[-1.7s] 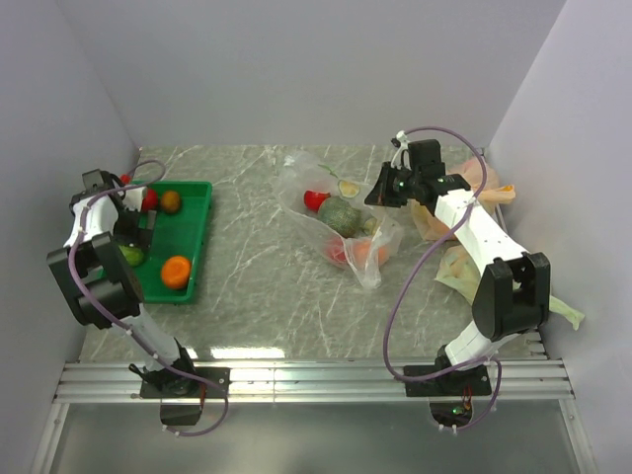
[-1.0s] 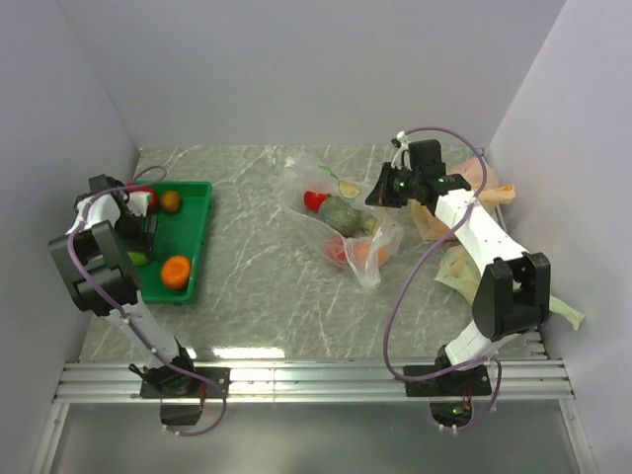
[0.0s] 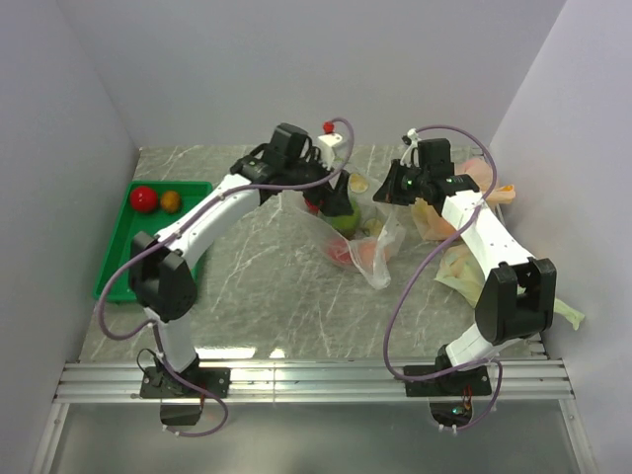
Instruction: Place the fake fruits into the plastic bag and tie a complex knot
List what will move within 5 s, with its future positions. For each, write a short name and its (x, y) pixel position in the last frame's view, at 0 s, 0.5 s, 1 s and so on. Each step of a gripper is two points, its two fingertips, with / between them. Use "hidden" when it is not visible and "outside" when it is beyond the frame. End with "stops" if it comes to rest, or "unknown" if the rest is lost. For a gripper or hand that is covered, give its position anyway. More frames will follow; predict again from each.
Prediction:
light green fruit: (343, 217) (354, 239) (362, 256) stops
large orange: hidden hidden (176, 272) (176, 272) (167, 261) (169, 230) (239, 188) (337, 192) (342, 221) (325, 236) (316, 238)
robot's left gripper: (334, 193)/(352, 211) (221, 159)/(249, 171) (140, 274)/(168, 273) (149, 274)/(176, 274) (153, 275)/(178, 275) (149, 256)/(170, 255) (239, 176)/(256, 190) (335, 194)/(346, 213) (332, 204)/(345, 231) (339, 230)/(330, 268) (370, 247)/(356, 280)
robot's right gripper: (375, 198)/(375, 198) (375, 200)/(375, 200) (377, 209)/(377, 209) (377, 210)/(377, 210) (377, 210)/(377, 210) (377, 210)/(377, 210) (375, 210)/(375, 210) (374, 209)/(374, 209) (374, 210)/(374, 210) (371, 211)/(371, 211) (367, 213)/(367, 213)

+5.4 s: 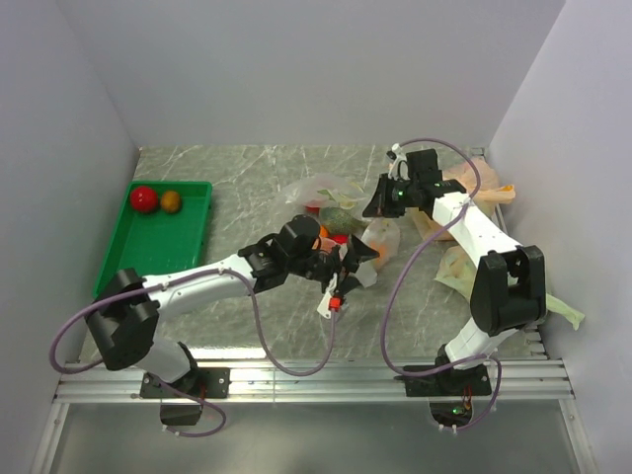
light green fruit: (359, 260) hidden hidden (364, 256) (368, 256) (373, 258) (381, 256) (383, 256) (383, 256) (381, 254) (371, 244)
large orange: (316, 239) hidden hidden (322, 233) (326, 236) (327, 242) (332, 246) (334, 247) (334, 247) (333, 246) (328, 248)
clear plastic bag: (341, 228) (341, 226) (343, 228) (346, 231) (345, 230) (344, 227) (350, 229) (352, 230) (354, 230) (351, 229) (333, 226)
red bell pepper: (315, 206) hidden hidden hidden (313, 208) (312, 212) (312, 219) (313, 221) (313, 222) (309, 222) (280, 241)
dark green netted melon: (341, 220) (341, 221) hidden hidden hidden (342, 218) (345, 222) (346, 223) (346, 223) (342, 223) (312, 230)
red apple: (340, 245) hidden hidden (343, 247) (345, 248) (349, 248) (355, 250) (357, 251) (357, 251) (355, 251) (346, 257)
small orange fruit: (375, 252) (375, 250) (376, 249) (377, 248) (378, 246) (380, 244) (384, 242) (385, 242) (385, 242) (381, 241) (353, 238)
robot's left gripper: (379, 256)/(363, 282) (379, 262)/(379, 262) (378, 232)/(378, 232) (393, 222)/(393, 222) (391, 212)/(391, 215) (294, 118)/(306, 150) (286, 161)/(287, 200) (315, 183)/(305, 218) (341, 187)/(329, 223) (341, 202)/(341, 202) (298, 145)/(298, 145)
robot's right gripper: (363, 214)/(363, 214) (363, 202)/(388, 203) (400, 236)/(425, 214) (368, 244)/(386, 212) (372, 219)/(372, 219) (382, 229)/(382, 229) (388, 223)/(388, 223) (387, 225)/(387, 225) (387, 226)/(387, 226) (388, 224)/(388, 224) (403, 196)/(403, 196)

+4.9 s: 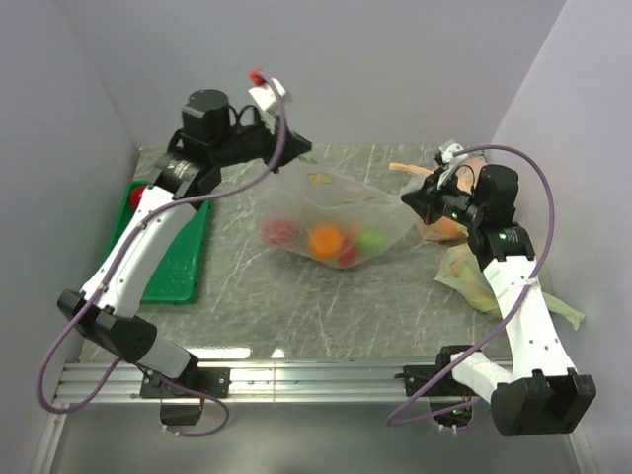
light green fruit: (369, 241) (378, 260) (372, 270) (367, 274) stops
large orange: (326, 242) (338, 280) (316, 299) (311, 300) (311, 298) (302, 293) stops
clear plastic bag: (334, 219) (326, 265) (320, 277) (317, 278) (317, 277) (318, 265) (320, 269) (320, 272) (320, 275) (322, 270) (321, 269)
red bell pepper: (278, 232) (287, 289) (283, 292) (283, 291) (282, 290) (272, 283) stops
dark green netted melon: (312, 222) (310, 271) (314, 273) (315, 271) (314, 270) (306, 262) (307, 266) (307, 268) hidden hidden hidden
red apple: (345, 253) (352, 282) (344, 287) (343, 287) (342, 285) (337, 286) stops
small orange fruit: (354, 235) (352, 254) (346, 257) (345, 256) (344, 255) (341, 262) (341, 268) stops
small pale yellow fruit: hidden (301, 250) (296, 263) (294, 268) (293, 263) (290, 241) (290, 244) hidden hidden hidden hidden
robot's left gripper: (310, 145)/(310, 145) (262, 240)/(262, 240) (258, 248)/(258, 248) (259, 256)/(259, 256) (260, 247)/(260, 247) (259, 199)/(259, 199) (262, 171)/(279, 207) (319, 223)/(321, 257) (310, 276)/(310, 276) (305, 265)/(305, 265) (305, 267)/(305, 267)
robot's right gripper: (402, 196)/(402, 196) (396, 221)/(396, 221) (391, 245)/(391, 245) (386, 259)/(386, 259) (385, 259)/(385, 259) (391, 235)/(391, 235) (387, 243)/(387, 243) (385, 246)/(385, 246) (373, 236)/(373, 236) (371, 238)/(386, 231) (366, 256)/(379, 252)

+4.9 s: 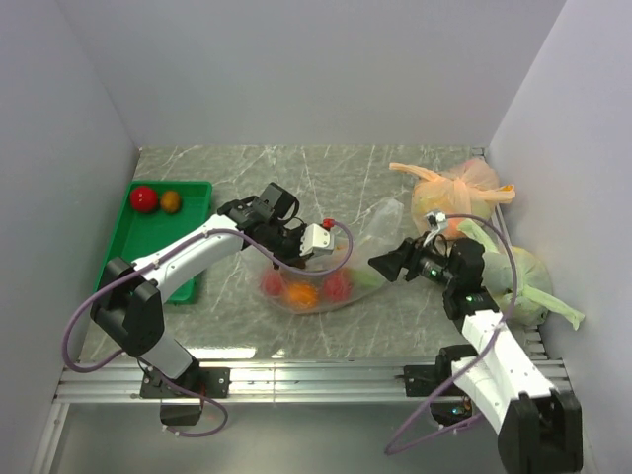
small orange fruit: (340, 270) (342, 267) (338, 260) stops
robot's left gripper: (305, 267)/(305, 267) (310, 275)/(310, 275) (318, 249)/(318, 272) (249, 182)/(270, 204) (271, 203)/(281, 224) (282, 207)/(290, 229) (296, 219)/(301, 241) (295, 217)/(299, 238) (304, 225)/(306, 236) (303, 223)/(303, 223) (300, 216)/(300, 216)
robot's right gripper: (369, 259)/(384, 254) (350, 244)/(350, 244) (341, 249)/(341, 249) (341, 253)/(341, 253) (339, 256)/(339, 256) (336, 257)/(336, 257) (333, 256)/(333, 256) (334, 256)/(334, 256) (332, 256)/(332, 256) (340, 226)/(357, 212) (303, 241)/(318, 219)

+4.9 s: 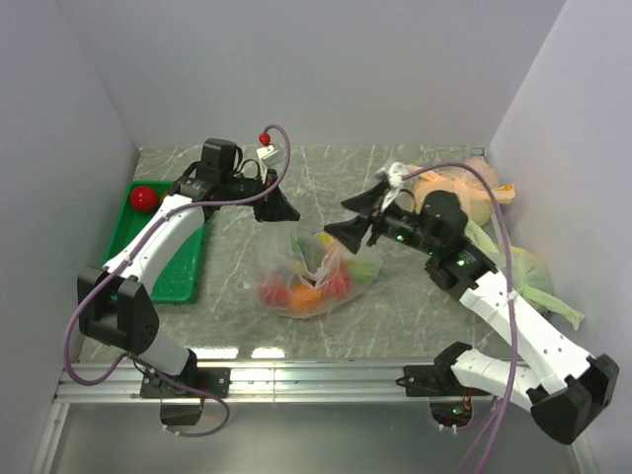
robot's left gripper: (300, 217)/(300, 217) (299, 214)/(299, 214) (296, 203)/(296, 203) (294, 200)/(294, 200) (288, 188)/(296, 195) (252, 167)/(272, 182) (238, 205)/(256, 219) (258, 212)/(273, 228) (283, 222)/(284, 222) (307, 243)/(307, 243) (318, 235)/(318, 235)
robot's right gripper: (324, 225)/(340, 203) (283, 249)/(302, 234) (264, 274)/(276, 264) (274, 265)/(274, 265) (271, 271)/(280, 262) (287, 274)/(304, 247) (367, 249)/(389, 223) (377, 251)/(396, 239) (348, 230)/(348, 230) (323, 237)/(323, 237) (325, 251)/(329, 242)

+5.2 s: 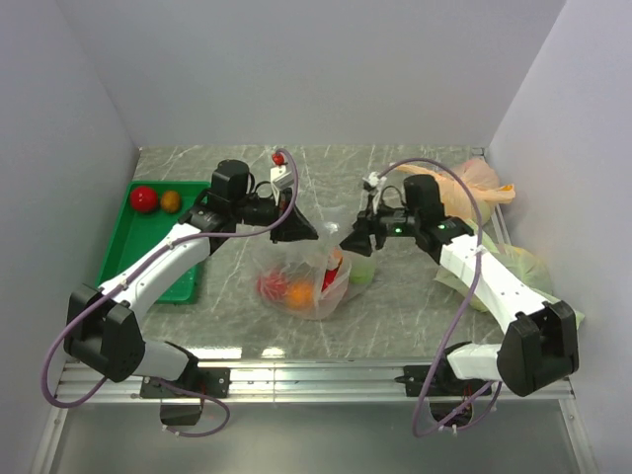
robot's left gripper: (318, 235)/(318, 235) (320, 243)/(320, 243) (330, 246)/(330, 246) (319, 258)/(319, 258) (318, 246)/(318, 246) (315, 230)/(315, 230) (314, 232)/(314, 232) (325, 240)/(325, 240) (323, 235)/(323, 235) (328, 235)/(328, 235) (319, 217)/(322, 225)
robot's right gripper: (339, 245)/(346, 233) (345, 245)/(345, 245) (332, 250)/(333, 248) (340, 245)/(344, 217) (331, 234)/(331, 234) (326, 242)/(330, 240) (347, 236)/(362, 228) (339, 239)/(339, 239) (330, 259)/(331, 256) (324, 262)/(327, 252) (325, 255)/(325, 255)

